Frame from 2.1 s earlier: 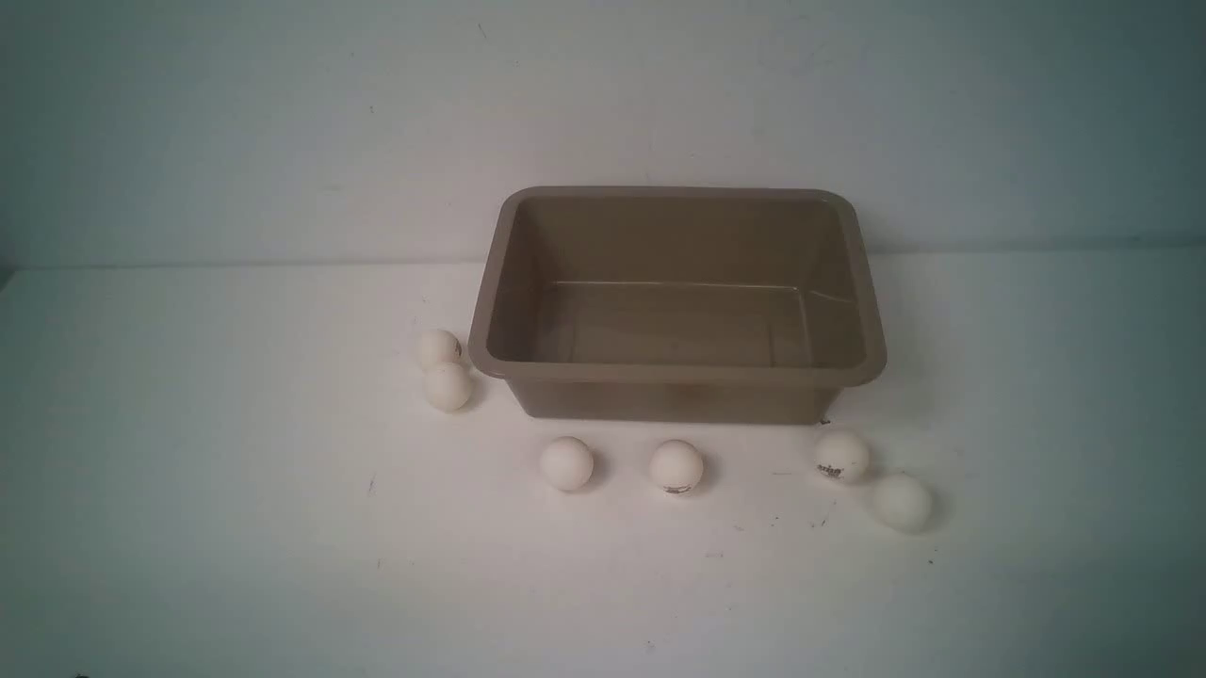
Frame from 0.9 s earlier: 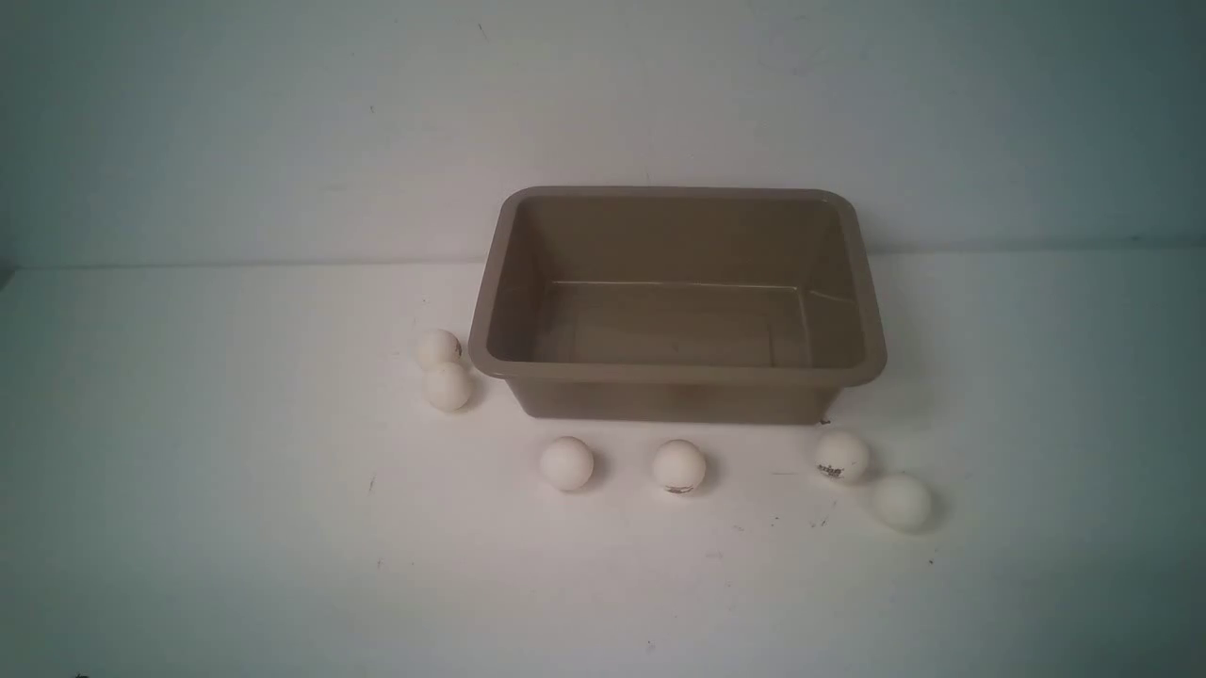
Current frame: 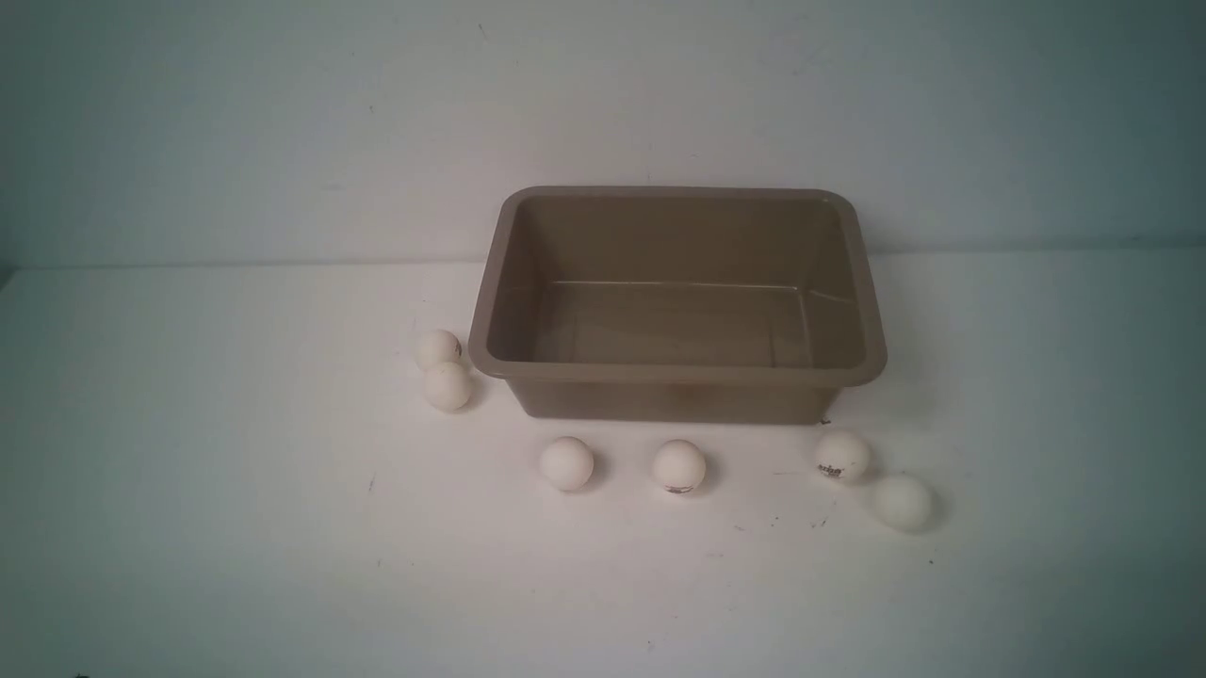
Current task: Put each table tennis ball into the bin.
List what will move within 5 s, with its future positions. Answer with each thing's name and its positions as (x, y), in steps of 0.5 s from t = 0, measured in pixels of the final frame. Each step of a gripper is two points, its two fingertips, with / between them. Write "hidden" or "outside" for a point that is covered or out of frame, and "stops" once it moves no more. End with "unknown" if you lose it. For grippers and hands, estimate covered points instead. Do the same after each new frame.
robot's left gripper: outside outside outside outside outside (5, 671)/(87, 665) outside/(13, 561) (37, 541)/(123, 565) (172, 516)/(239, 550) (220, 521)/(280, 557) (223, 517)/(282, 559)
robot's right gripper: outside outside outside outside outside outside outside outside (1140, 495)/outside (1026, 434)/(1086, 411) (967, 470)/(1019, 453)

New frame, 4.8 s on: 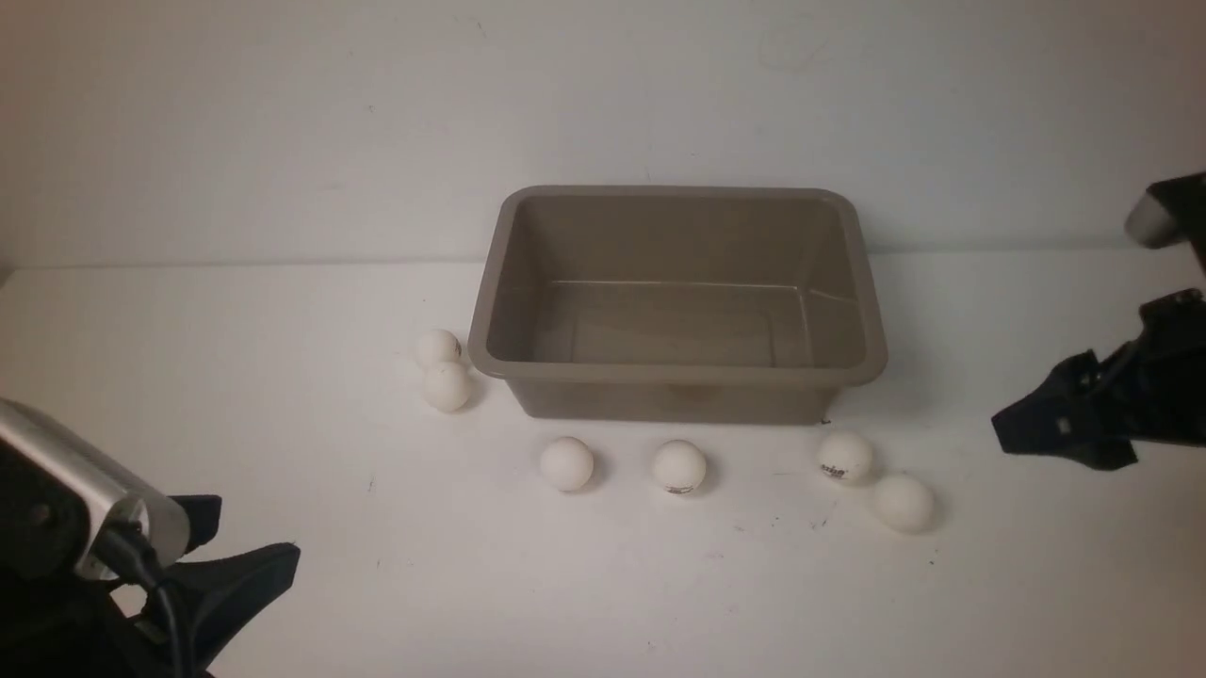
white table tennis ball: (903, 503) (903, 503) (903, 503) (903, 503) (903, 503) (903, 503) (903, 503) hidden hidden hidden (825, 235)
robot's right gripper: (992, 440)/(1047, 422) (918, 484)/(967, 463) (893, 458)/(943, 441) (891, 509)/(938, 492) (890, 504)/(936, 485) (880, 500)/(926, 482) (876, 493)/(921, 475) (871, 521)/(915, 505) (885, 502)/(917, 486) (887, 346)/(921, 327) (794, 241)/(823, 234)

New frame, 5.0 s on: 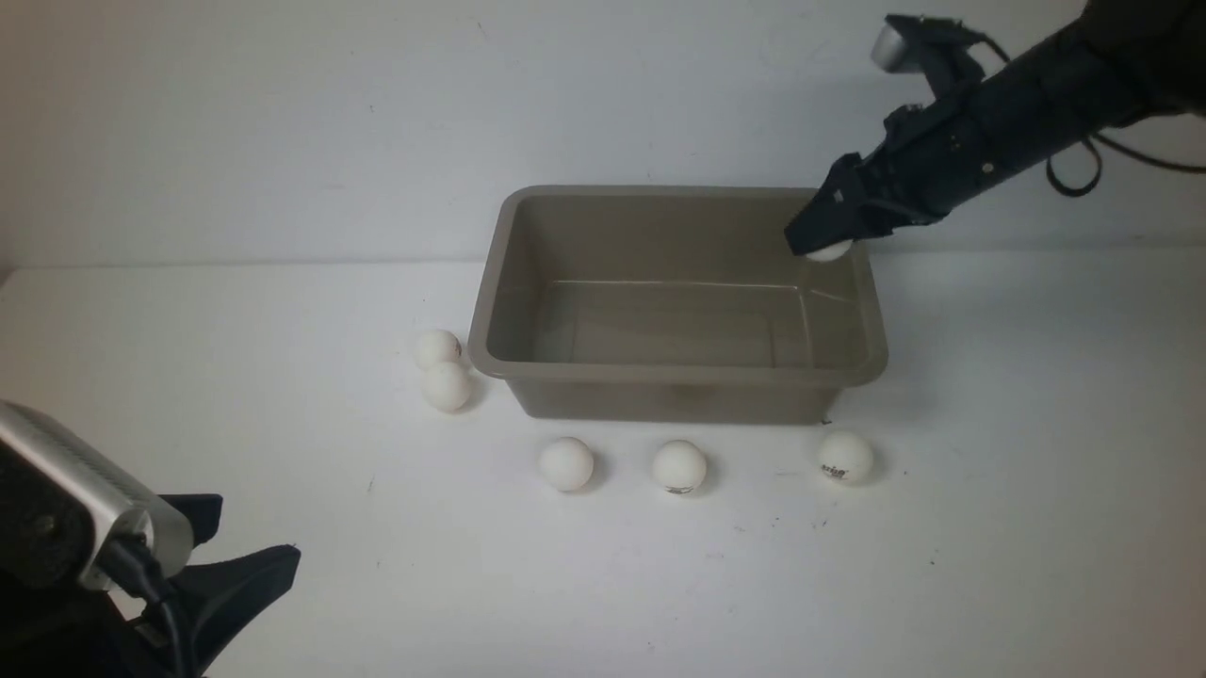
white table tennis ball: (825, 235) (767, 371) (709, 384) (663, 379) hidden hidden hidden hidden hidden hidden hidden
robot's right gripper: (794, 241)/(823, 234) (762, 279)/(807, 266) (812, 171)/(856, 146) (945, 83)/(1006, 44) (1009, 55)/(1081, 13) (964, 383)/(1024, 352) (869, 447)/(924, 416) (855, 457)/(909, 428) (828, 434)/(881, 409) (821, 454)/(873, 431) (820, 443)/(871, 421)

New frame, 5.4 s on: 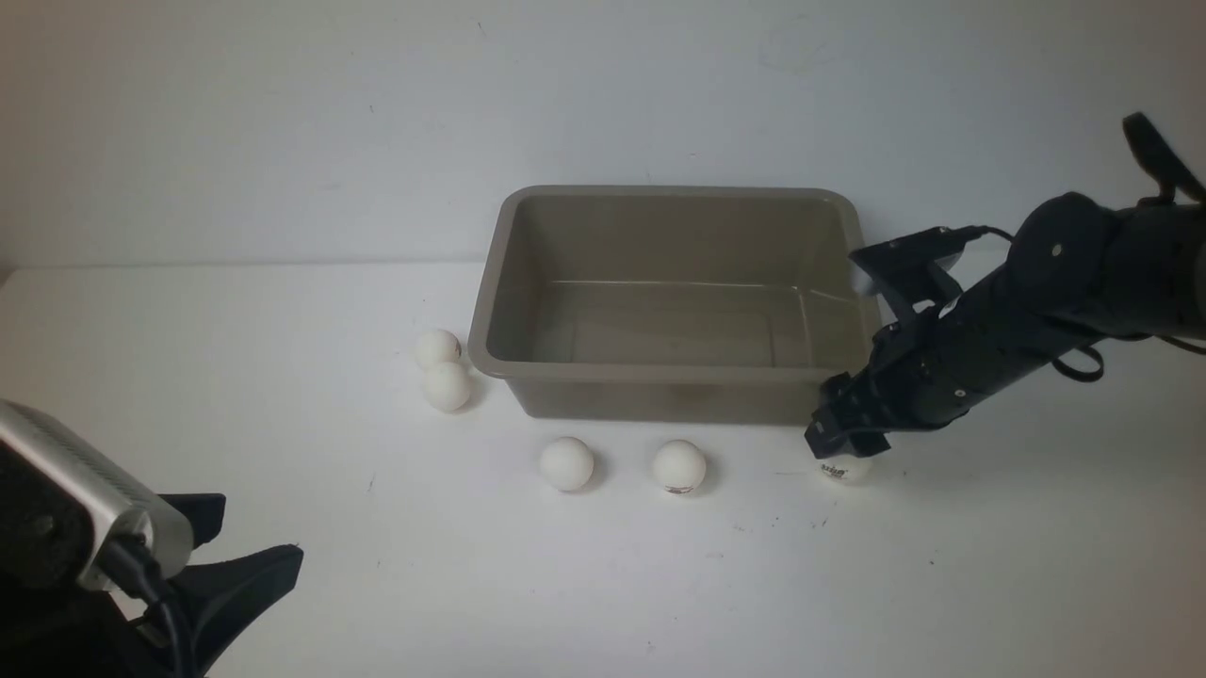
white table tennis ball: (844, 456) (844, 456) (844, 456) hidden hidden hidden hidden (741, 326) (726, 306) (713, 287) (725, 288)
robot's left gripper: (226, 517)/(285, 560) (230, 524)/(288, 567) (230, 524)/(288, 568) (230, 524)/(288, 568) (230, 524)/(288, 568) (230, 524)/(288, 567) (230, 524)/(288, 567) (232, 522)/(290, 565) (247, 503)/(304, 549) stops
robot's right gripper: (819, 445)/(865, 426) (817, 452)/(866, 429) (810, 458)/(860, 437) (815, 473)/(854, 456) (859, 458)/(892, 434) (884, 342)/(922, 314) (768, 250)/(802, 232) (751, 156)/(810, 125) (865, 35)/outside (815, 313)/(872, 280) (705, 446)/(765, 399)

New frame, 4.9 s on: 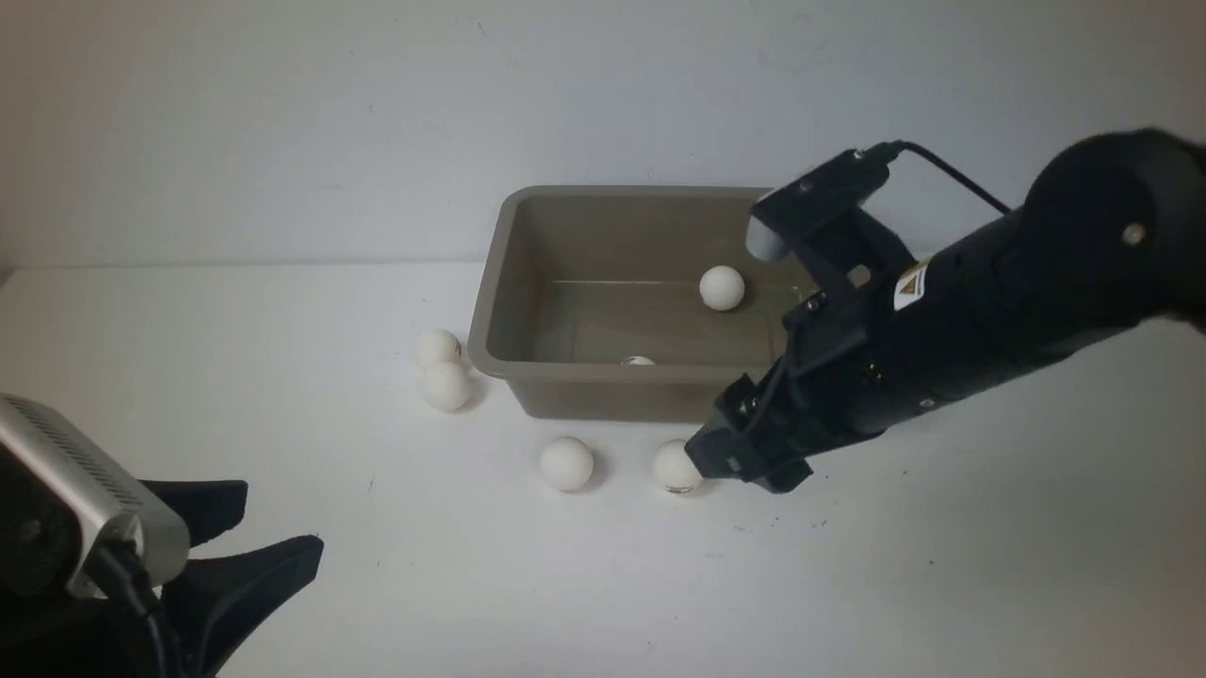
white table tennis ball: (678, 465) (678, 465) (678, 465) (678, 465) hidden hidden (603, 492) (592, 507) (574, 532) (556, 553) (540, 564)
robot's left gripper: (247, 503)/(304, 549) (247, 503)/(304, 549) (247, 502)/(303, 548) (247, 502)/(303, 548) (247, 502)/(303, 548) (247, 502)/(303, 548) (246, 501)/(303, 547) (240, 492)/(298, 539) (280, 524)/(331, 565) (355, 555)/(396, 584) (394, 564)/(441, 599)
robot's right gripper: (705, 455)/(764, 406) (695, 457)/(754, 416) (678, 478)/(733, 438) (662, 486)/(718, 450) (649, 469)/(705, 435) (633, 482)/(688, 449) (637, 498)/(691, 466) (627, 486)/(680, 451) (667, 380)/(724, 331) (802, 364)/(863, 300) (805, 358)/(866, 294)

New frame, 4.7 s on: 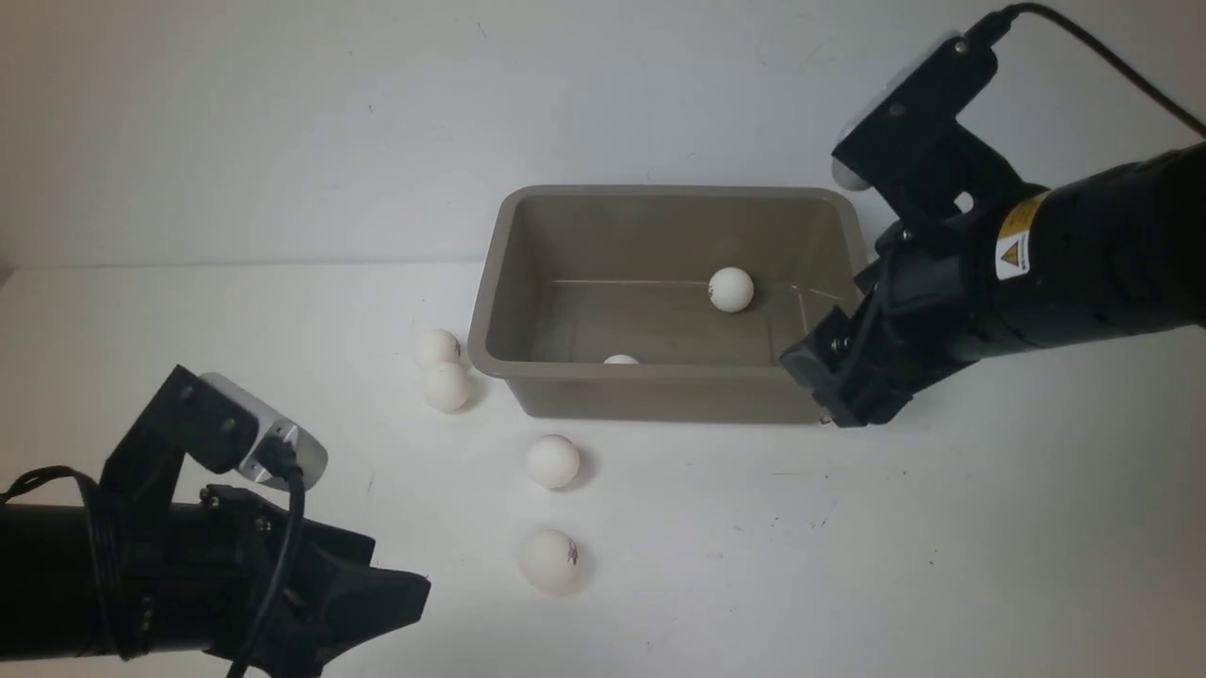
robot's left gripper: (371, 561)/(412, 595) (420, 555)/(471, 591) (480, 542)/(532, 569) (496, 558)/(546, 590) (522, 529)/(573, 563) (520, 534)/(569, 566) (542, 515)/(584, 543) (532, 535)/(582, 566) (537, 546)/(573, 569) (603, 371)/(640, 399) (559, 213)/(595, 228)

